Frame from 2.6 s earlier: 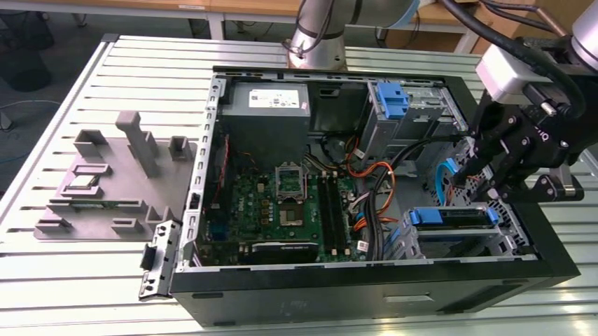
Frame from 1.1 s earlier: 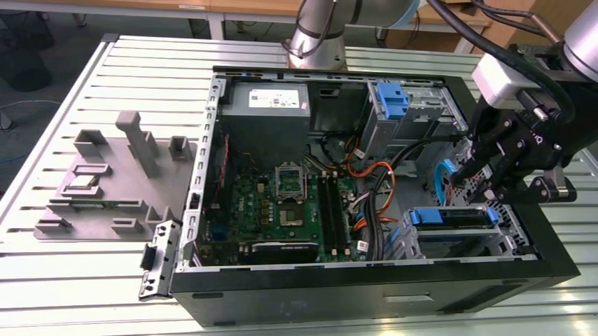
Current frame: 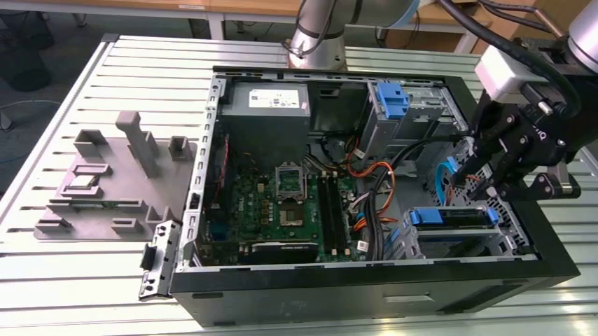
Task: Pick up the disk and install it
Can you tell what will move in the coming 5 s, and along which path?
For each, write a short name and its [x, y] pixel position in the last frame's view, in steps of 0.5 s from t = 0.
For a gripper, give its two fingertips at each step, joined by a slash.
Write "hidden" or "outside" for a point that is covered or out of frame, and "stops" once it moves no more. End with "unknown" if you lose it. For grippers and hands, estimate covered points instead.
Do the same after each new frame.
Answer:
gripper: [464, 171]/[475, 195] [462, 167]/[472, 190] [458, 169]/[468, 192] [456, 171]/[465, 193] [454, 172]/[463, 195] [454, 173]/[463, 195] [454, 173]/[463, 195] [457, 181]/[459, 187] stops

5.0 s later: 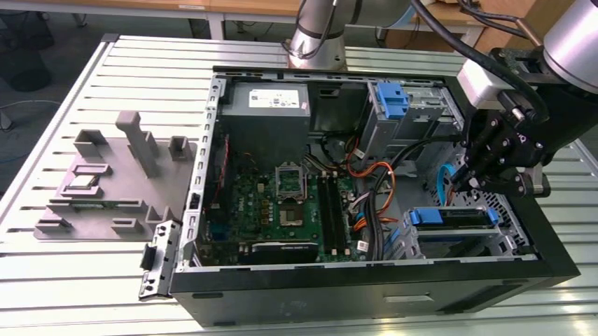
gripper: [457, 182]/[459, 186] [457, 182]/[459, 187] [459, 184]/[461, 188] [460, 186]/[461, 190] [461, 190]/[462, 195] [462, 196]/[463, 200] [462, 198]/[464, 203] stops

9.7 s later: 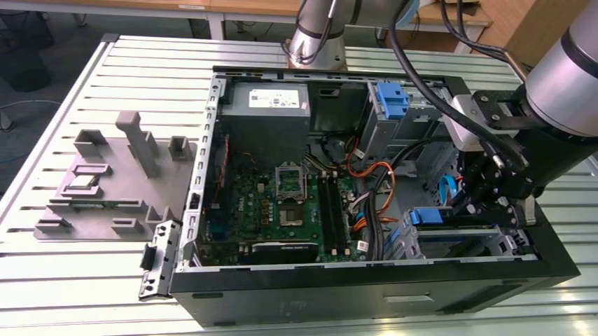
gripper: [457, 206]/[459, 210] [457, 206]/[458, 210] [457, 206]/[458, 210] [456, 204]/[459, 213] [455, 201]/[460, 215] [455, 201]/[461, 215] [457, 198]/[463, 213] [460, 196]/[465, 210] [462, 193]/[468, 207] [465, 190]/[471, 204] [465, 190]/[472, 204]

